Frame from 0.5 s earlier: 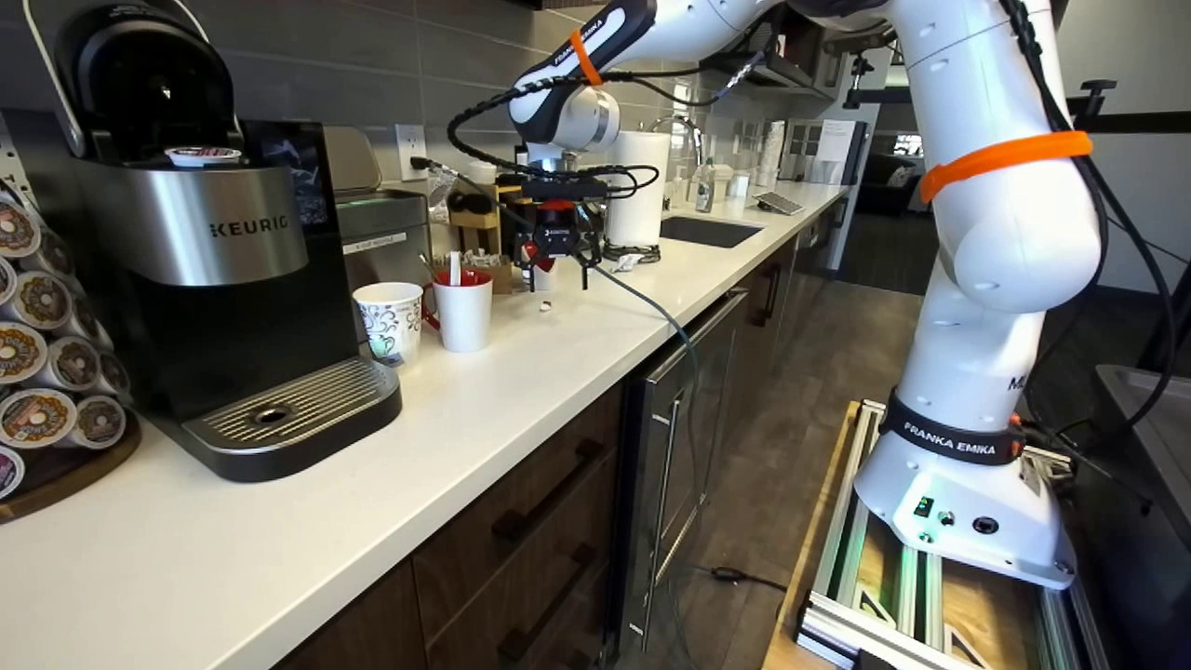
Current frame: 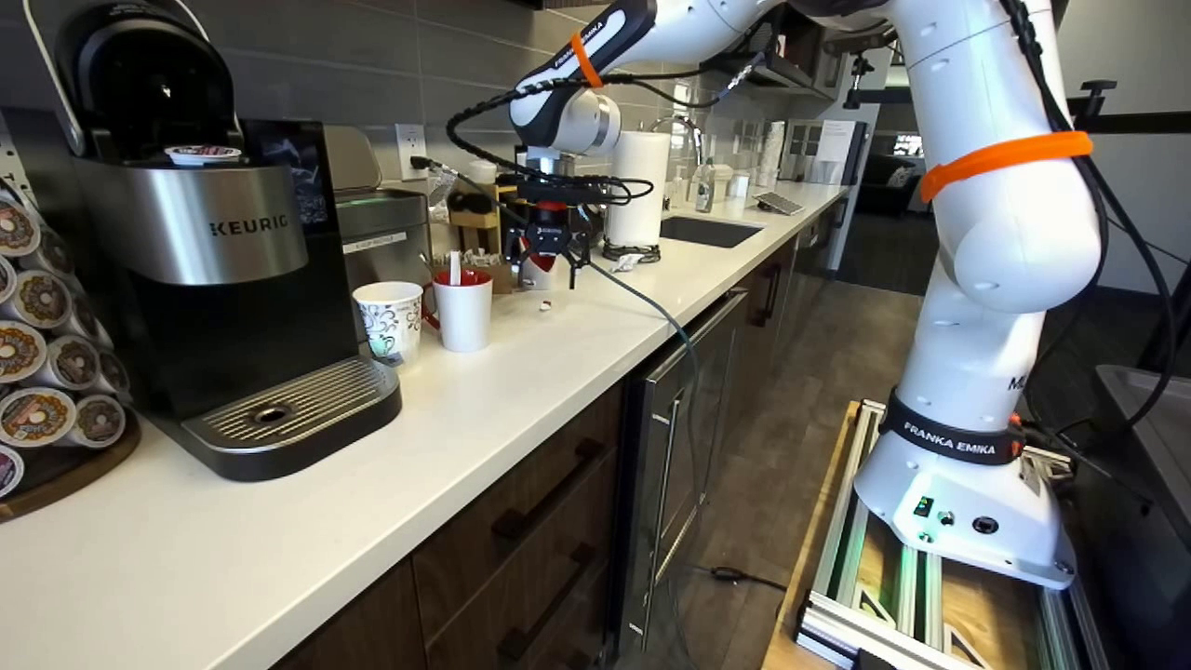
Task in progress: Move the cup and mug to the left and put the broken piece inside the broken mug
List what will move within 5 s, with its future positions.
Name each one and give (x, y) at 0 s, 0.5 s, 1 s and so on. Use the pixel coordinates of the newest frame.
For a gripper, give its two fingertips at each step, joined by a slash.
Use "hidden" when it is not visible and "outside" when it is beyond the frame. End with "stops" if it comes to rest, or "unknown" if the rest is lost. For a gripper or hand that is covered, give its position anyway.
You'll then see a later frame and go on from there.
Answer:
small white broken mug piece: (545, 305) (545, 305) (545, 305) (545, 305) (545, 305) (551, 282) (547, 238) (525, 225) (530, 227) (544, 229) (539, 221)
gripper: (571, 289)/(524, 288) (565, 293)/(520, 289) (569, 301)/(526, 298) (562, 310)/(539, 309) (551, 311)/(546, 310) (549, 288)/(544, 288) (561, 234)/(556, 233) (529, 228)/(525, 227) (534, 225)/(530, 224) (550, 232)/(546, 232) (540, 212)/(535, 212)

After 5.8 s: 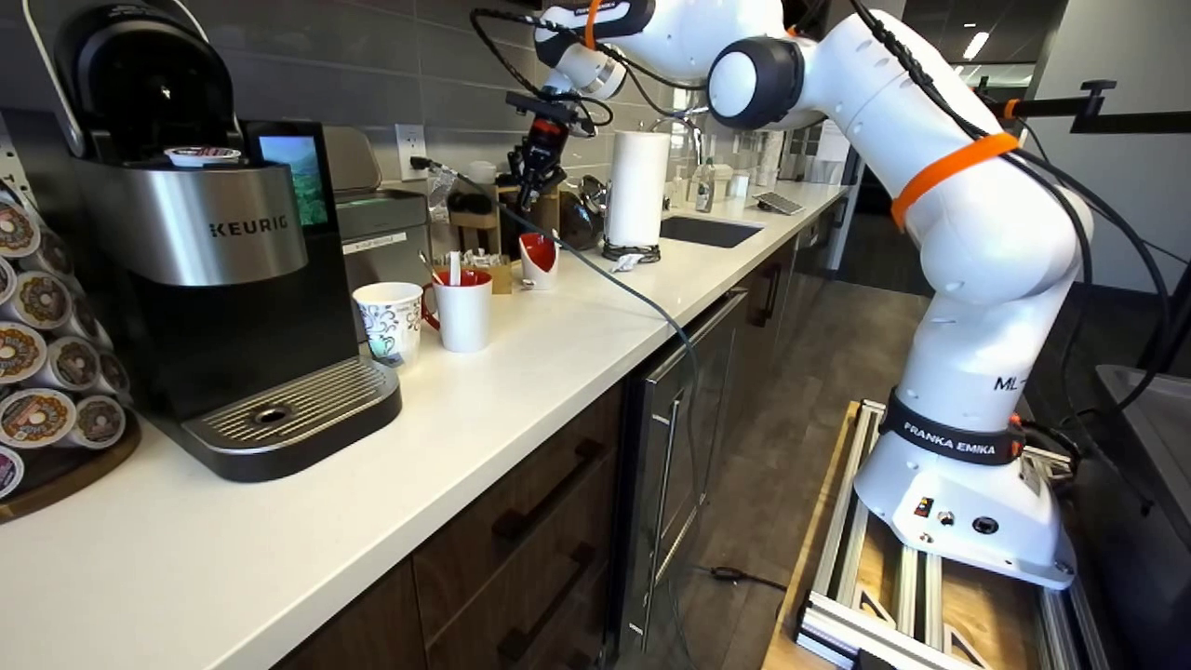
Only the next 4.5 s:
small white broken mug piece: (523, 207) (533, 224) (540, 238) (540, 240) (538, 241) (536, 242) hidden hidden hidden hidden
gripper: (526, 208)/(522, 207) (537, 224)/(534, 223) (541, 237)/(538, 236) (540, 242)/(537, 242) (540, 244)/(533, 243) (546, 240)/(521, 235) (553, 209)/(520, 200) (589, 181)/(548, 170) (635, 177)/(593, 163) (689, 158)/(646, 139)

